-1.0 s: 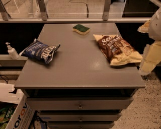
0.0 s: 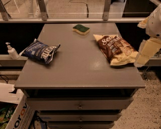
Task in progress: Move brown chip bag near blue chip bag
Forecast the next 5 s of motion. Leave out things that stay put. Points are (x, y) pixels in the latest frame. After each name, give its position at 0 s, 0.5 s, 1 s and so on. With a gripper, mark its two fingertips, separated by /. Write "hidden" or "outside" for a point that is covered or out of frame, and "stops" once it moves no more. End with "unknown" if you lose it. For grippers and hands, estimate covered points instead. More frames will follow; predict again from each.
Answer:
brown chip bag: (117, 50) (117, 50) (117, 50) (117, 50) (117, 48) (116, 45) (110, 46) (101, 47) (91, 48) (82, 51) (78, 52)
robot gripper: (137, 66)/(138, 25) (130, 63)/(135, 28) (124, 62)/(131, 33) (121, 62)/(127, 35) (119, 60)/(124, 38) (117, 57)/(122, 42) (111, 56)/(115, 43) (102, 58)/(106, 44) (93, 59)/(97, 45) (85, 64)/(88, 48) (81, 64)/(85, 49)

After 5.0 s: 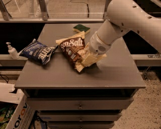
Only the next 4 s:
brown chip bag: (78, 52) (71, 54) (67, 55) (66, 56) (67, 58) stops
blue chip bag: (38, 52) (32, 53) (30, 54) stops
robot gripper: (81, 64)/(85, 49) (74, 67)/(77, 51) (70, 67)/(74, 51) (70, 69)/(73, 50) (72, 72)/(75, 47) (76, 74)/(75, 45) (86, 70)/(82, 41) (98, 63)/(94, 34) (110, 56)/(106, 28)

